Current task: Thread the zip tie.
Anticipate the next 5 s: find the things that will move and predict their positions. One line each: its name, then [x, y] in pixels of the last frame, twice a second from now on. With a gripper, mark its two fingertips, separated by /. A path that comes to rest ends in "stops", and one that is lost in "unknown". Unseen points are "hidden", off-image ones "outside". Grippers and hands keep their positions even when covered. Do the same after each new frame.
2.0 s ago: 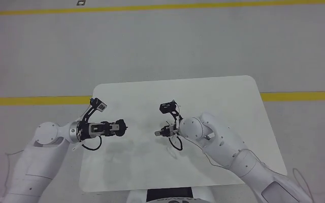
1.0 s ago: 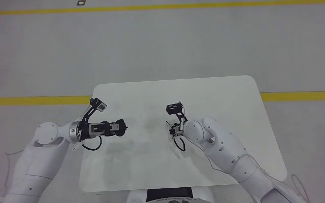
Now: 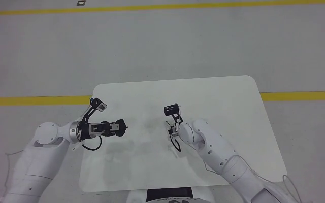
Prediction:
black zip tie: [170, 127] [170, 127] [170, 126] [169, 123] [168, 120] [166, 108] [162, 109] [160, 109] [158, 109] [162, 108] [168, 108]
black round plastic part: [120, 128] [120, 128] [120, 128] [120, 128] [120, 128] [120, 128] [120, 128] [121, 127] [121, 127] [127, 127] [137, 128]
robot's left gripper: [126, 127]/[126, 127] [126, 127]/[126, 127] [126, 127]/[126, 127] [126, 127]/[126, 127] [126, 127]/[126, 127] [126, 127]/[126, 127] [126, 127]/[126, 127] [126, 127]/[126, 127] [126, 127]/[126, 127] [136, 128]/[136, 128] [148, 127]/[148, 127]
robot's right gripper: [169, 131]/[176, 129] [168, 131]/[173, 129] [171, 128]/[171, 128] [169, 124]/[170, 124] [167, 120]/[167, 120] [166, 108]/[166, 108] [159, 110]/[159, 110] [155, 111]/[155, 110] [156, 110]/[156, 110] [164, 105]/[165, 105] [171, 108]/[171, 108]

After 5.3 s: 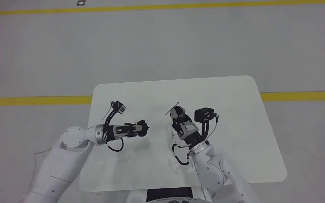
black zip tie: [172, 108] [172, 108] [168, 110] [166, 111] [164, 114] [163, 117] [161, 118] stops
black round plastic part: [142, 128] [149, 125] stops
robot's left gripper: [148, 127]/[148, 127] [155, 124]/[155, 124] stops
robot's right gripper: [171, 109]/[171, 109] [171, 109]/[171, 109] [167, 110]/[168, 110] [165, 111]/[165, 111] [165, 116]/[165, 116] [162, 117]/[162, 117] stops

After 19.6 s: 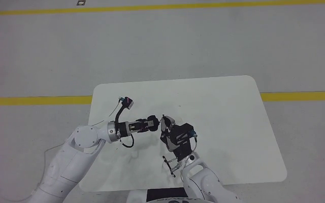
black zip tie: [160, 120] [161, 120] [162, 121] [161, 121] [159, 122] [159, 123] [158, 123] [157, 120] [151, 115] [146, 111] [146, 112]
black round plastic part: [153, 123] [153, 123] [153, 123] [153, 123] [153, 123] [153, 123] [153, 123] [152, 121] [145, 117] [140, 114] [140, 115]
robot's left gripper: [159, 122]/[159, 122] [159, 122]/[159, 122] [159, 122]/[159, 122] [159, 122]/[159, 122] [159, 122]/[159, 122] [159, 122]/[159, 122] [159, 122]/[159, 122] [158, 119]/[158, 119] [148, 113]/[148, 113] stops
robot's right gripper: [161, 118]/[161, 118] [161, 119]/[162, 119] [161, 120]/[161, 120] [163, 119]/[163, 119] [160, 121]/[160, 121] [159, 122]/[159, 122] [154, 128]/[173, 118] [152, 132]/[183, 114] [158, 126]/[188, 103] [159, 127]/[187, 102] [153, 134]/[180, 105]

